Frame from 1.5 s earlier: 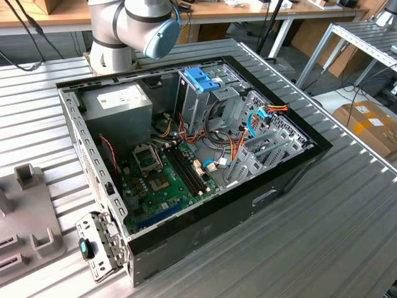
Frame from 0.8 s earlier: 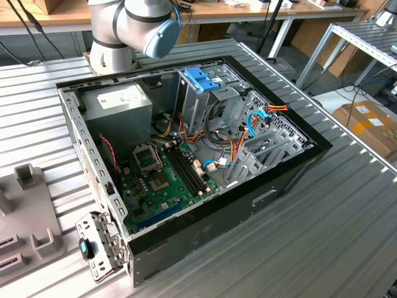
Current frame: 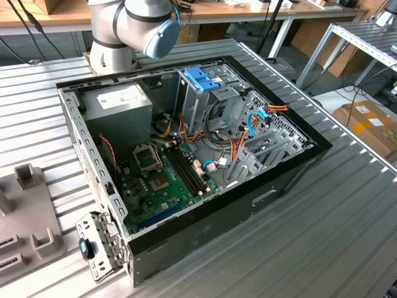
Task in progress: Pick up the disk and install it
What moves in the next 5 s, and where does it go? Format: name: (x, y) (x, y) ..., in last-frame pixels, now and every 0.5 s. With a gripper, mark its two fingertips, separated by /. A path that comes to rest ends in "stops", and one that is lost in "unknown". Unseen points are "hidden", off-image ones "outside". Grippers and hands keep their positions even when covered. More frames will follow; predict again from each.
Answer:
hard disk in blue caddy: hidden hidden hidden hidden hidden (0, 74) (0, 72) (4, 69) (14, 66) (30, 64) (47, 61)
gripper: outside outside outside outside outside outside outside outside outside (14, 31)/(18, 41) (36, 29)/(41, 39)

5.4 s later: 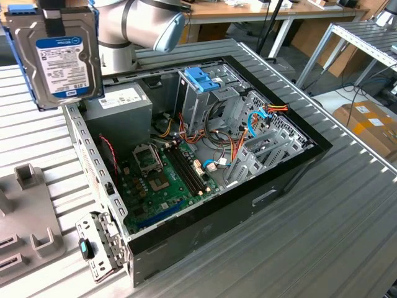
hard disk in blue caddy: (60, 59) (81, 56) (101, 53) (120, 52) (135, 50) (150, 48) (165, 47) (180, 45) (193, 44) (205, 42) (217, 41)
gripper: (56, 28)/(61, 37) (77, 26)/(83, 35) (98, 25)/(103, 33) (119, 23)/(126, 31) (139, 21)/(146, 29) (157, 20)/(164, 27) (171, 19)/(178, 26) (183, 18)/(191, 25) (196, 17)/(203, 24) (209, 16)/(217, 22) (223, 15)/(231, 21)

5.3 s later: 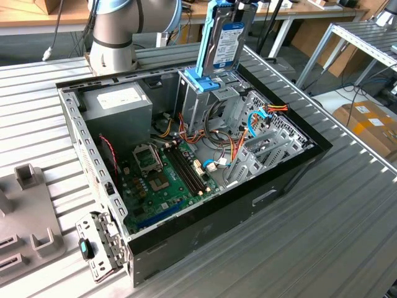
hard disk in blue caddy: (224, 40) (224, 40) (225, 41) (226, 41) (227, 43) (229, 45) (231, 46) (232, 47) (233, 48) (234, 49) (237, 51)
gripper: (229, 15)/(236, 21) (230, 15)/(237, 21) (230, 15)/(238, 21) (231, 16)/(239, 22) (233, 17)/(240, 23) (235, 19)/(243, 25) (237, 21)/(245, 27) (238, 22)/(246, 28) (239, 22)/(247, 28) (239, 23)/(248, 29) (242, 24)/(250, 31)

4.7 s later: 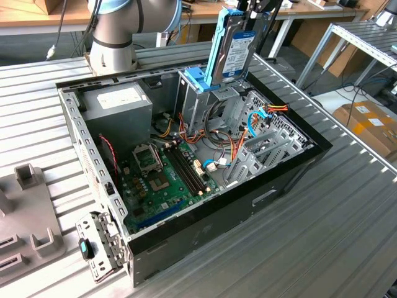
hard disk in blue caddy: (234, 49) (238, 53) (241, 55) (243, 58) (246, 60) (247, 61) (248, 62) (249, 62) (249, 63) (251, 64) (254, 67)
gripper: (240, 23)/(249, 30) (244, 26)/(252, 32) (248, 29)/(256, 36) (250, 31)/(259, 38) (253, 33)/(262, 40) (254, 34)/(263, 41) (254, 34)/(263, 41) (255, 35)/(264, 41) (256, 36)/(265, 42) (257, 37)/(267, 44) (261, 39)/(270, 46)

